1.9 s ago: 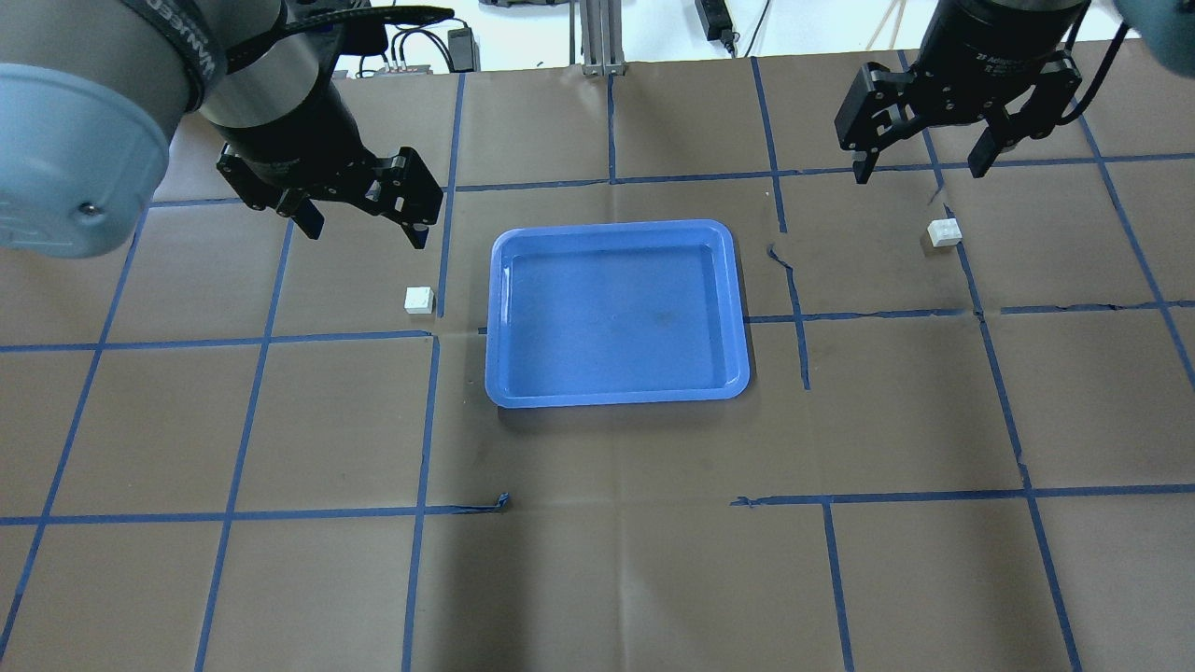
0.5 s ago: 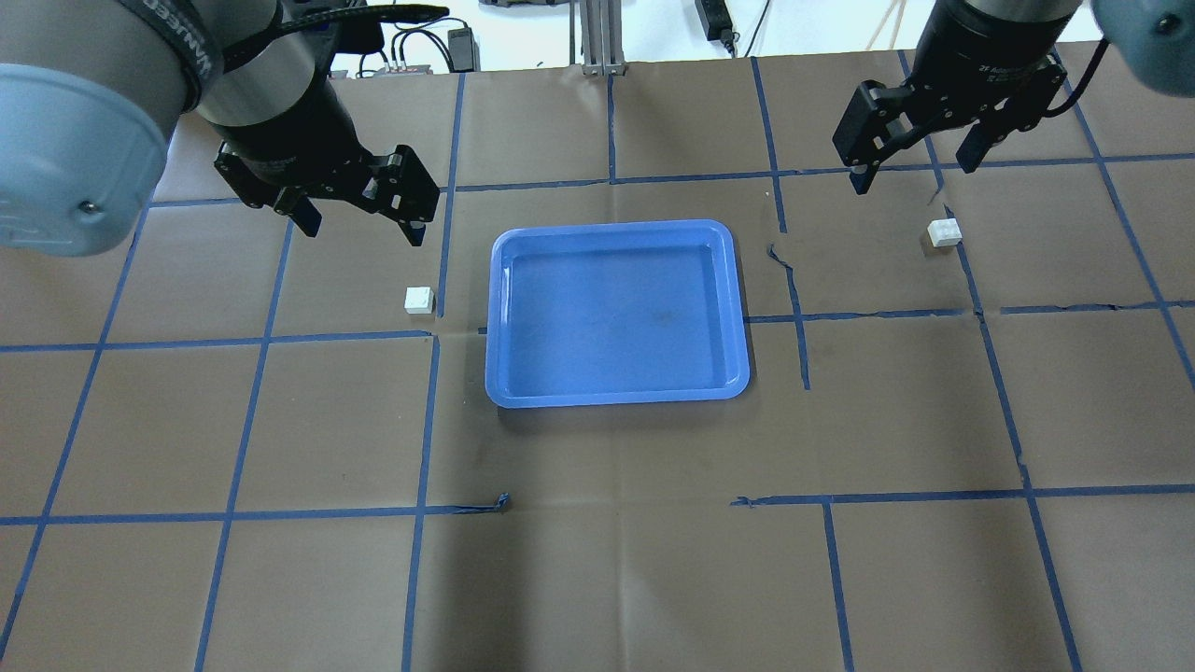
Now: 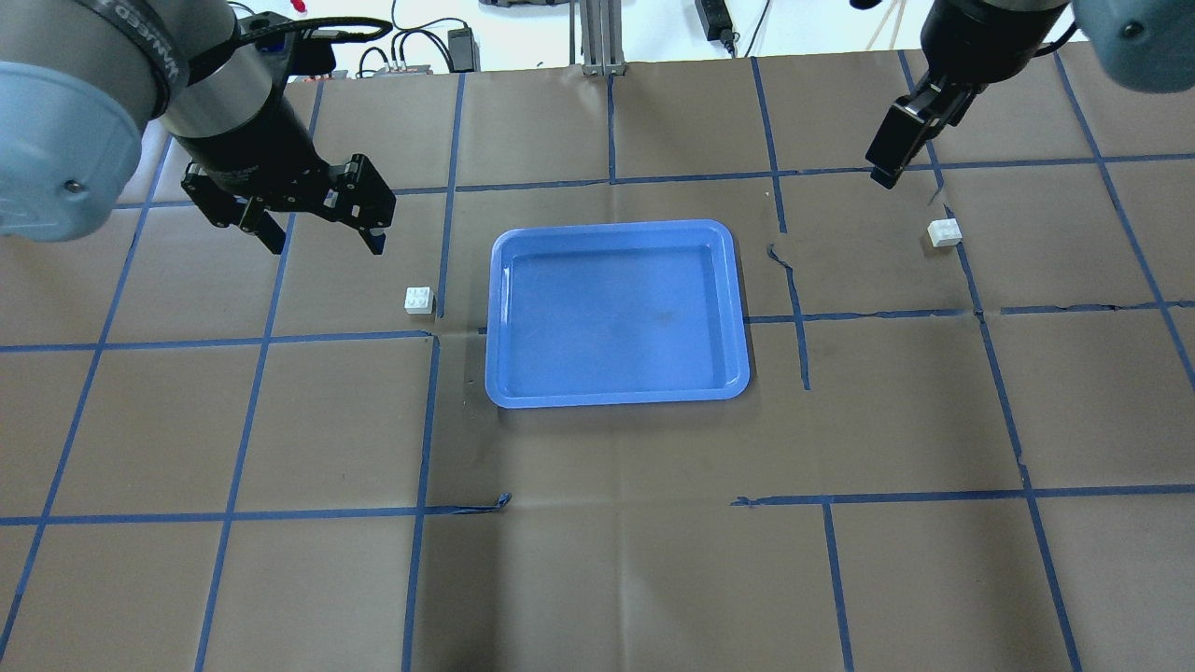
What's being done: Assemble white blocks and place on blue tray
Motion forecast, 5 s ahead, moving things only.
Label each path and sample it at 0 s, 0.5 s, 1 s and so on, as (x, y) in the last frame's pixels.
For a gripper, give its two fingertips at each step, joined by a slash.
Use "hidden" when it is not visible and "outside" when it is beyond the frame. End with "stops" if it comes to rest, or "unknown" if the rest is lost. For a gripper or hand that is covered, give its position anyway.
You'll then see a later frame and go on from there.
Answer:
white block: (418, 301) (418, 301) (418, 301) (418, 301) (418, 301) (416, 298) (413, 294) (449, 285) (516, 290) (570, 313) (588, 323)
white block: (945, 233) (945, 233) (945, 233) (945, 233) (945, 233) (945, 233) (945, 233) (945, 236) (946, 238) (954, 221) (961, 208)
robot's left gripper: (287, 247)/(377, 246) (280, 267)/(360, 263) (324, 272)/(393, 270) (361, 280)/(423, 280) (378, 293)/(435, 294) (389, 300)/(436, 302) (401, 298)/(424, 299) (416, 279)/(438, 284) (511, 282)/(527, 298) (568, 302)/(571, 325) (586, 315)/(585, 338)
robot's right gripper: (888, 180)/(946, 123) (1025, 181)/(1022, 109) (1089, 181)/(1066, 112) (1036, 204)/(1016, 142) (993, 244)/(976, 189) (975, 262)/(958, 208) (970, 265)/(953, 212) (961, 261)/(946, 215) (953, 251)/(945, 228) (960, 237)/(953, 216) (971, 214)/(964, 191)

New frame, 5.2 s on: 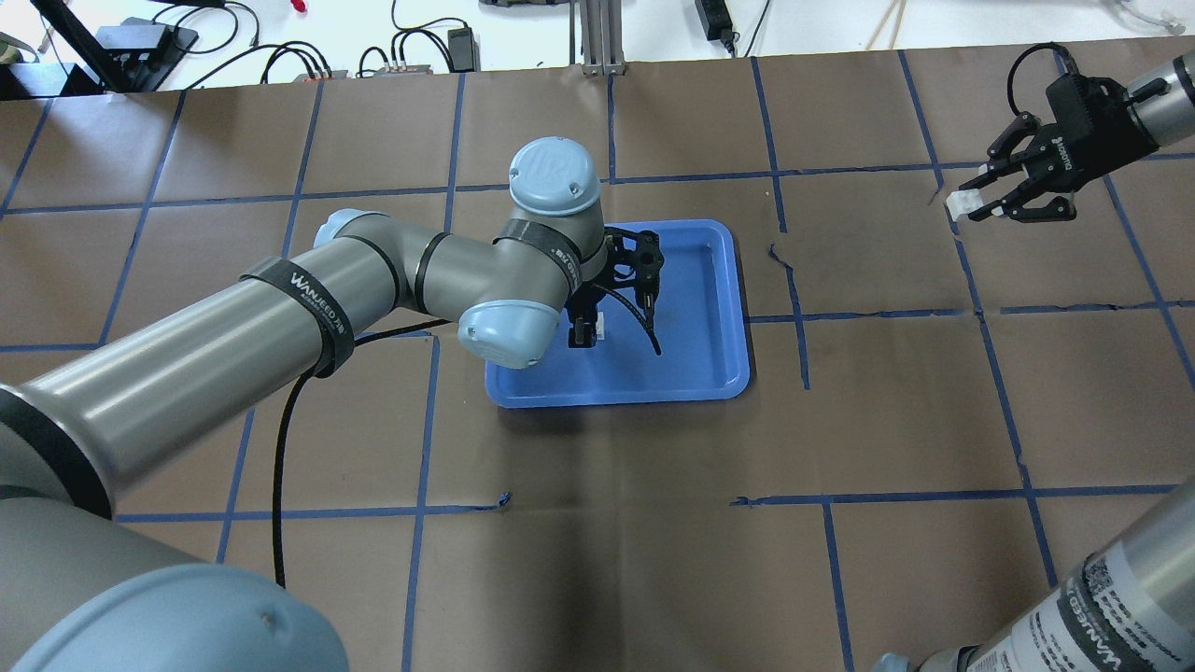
white block: (964, 205) (938, 247) (896, 274) (833, 271) (761, 268) (664, 276) (639, 300) (638, 316) (629, 322) (623, 327) (619, 328)
robot's left gripper: (588, 315)/(588, 338) (593, 319)/(593, 344) (595, 297)/(595, 353) (536, 251)/(545, 315) (418, 234)/(453, 292) (362, 212)/(438, 244) (342, 184)/(432, 193) (326, 189)/(418, 196) stops
robot's right gripper: (971, 218)/(964, 194) (945, 261)/(938, 235) (900, 289)/(895, 262) (856, 283)/(853, 256) (762, 281)/(761, 256) (662, 290)/(664, 265) (639, 314)/(641, 290) (637, 328)/(639, 305) (626, 337)/(627, 313) stops

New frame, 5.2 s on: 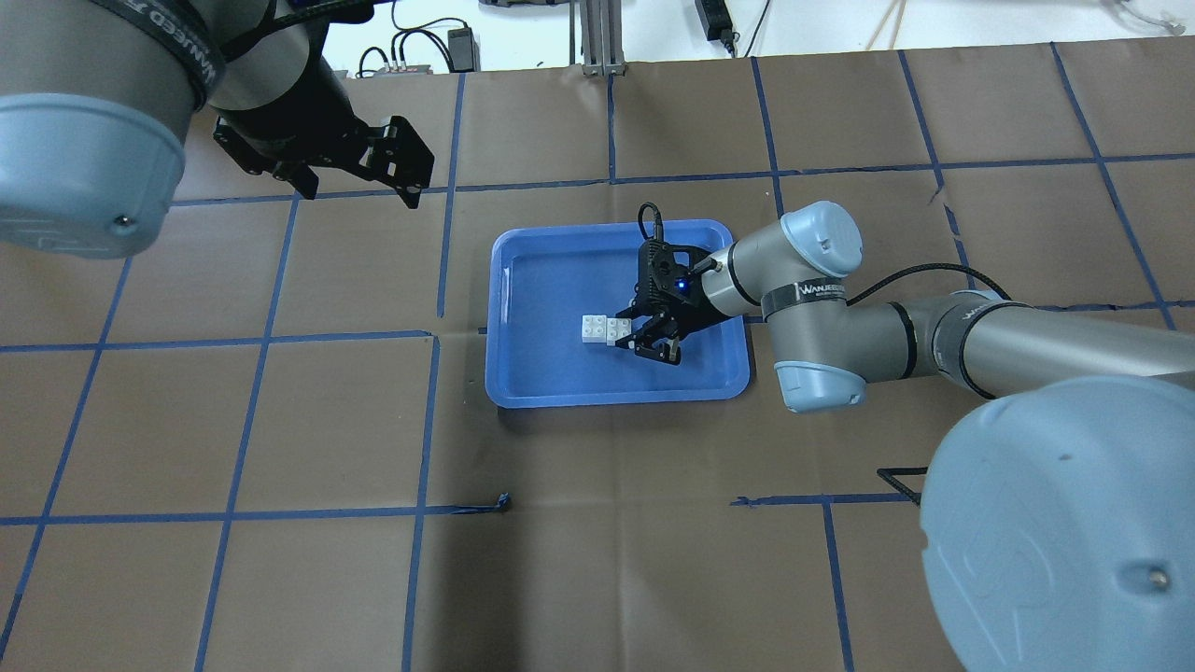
robot's right gripper: (621, 343)/(621, 320) (620, 344)/(621, 321) (620, 341)/(620, 318) (620, 338)/(620, 315) (620, 340)/(620, 317) (619, 342)/(620, 319) (619, 349)/(622, 305) (621, 330)/(630, 272) (654, 276)/(680, 223) (746, 241)/(807, 207) (830, 196)/(925, 186)

